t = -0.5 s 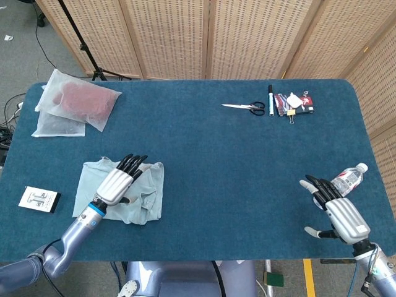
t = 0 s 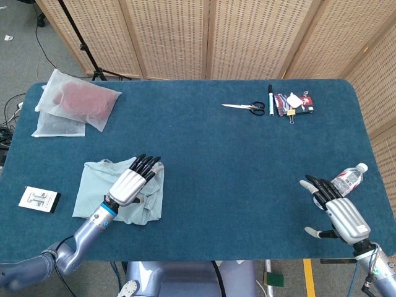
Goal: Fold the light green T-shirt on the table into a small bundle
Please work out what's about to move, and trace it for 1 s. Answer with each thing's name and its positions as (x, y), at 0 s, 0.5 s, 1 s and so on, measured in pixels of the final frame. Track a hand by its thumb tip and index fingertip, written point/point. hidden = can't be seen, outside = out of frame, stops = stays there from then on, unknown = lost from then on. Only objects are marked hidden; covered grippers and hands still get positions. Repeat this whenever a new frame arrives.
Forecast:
left robot hand: (144, 198)/(163, 166) (146, 199)/(165, 168) (142, 192)/(158, 160)

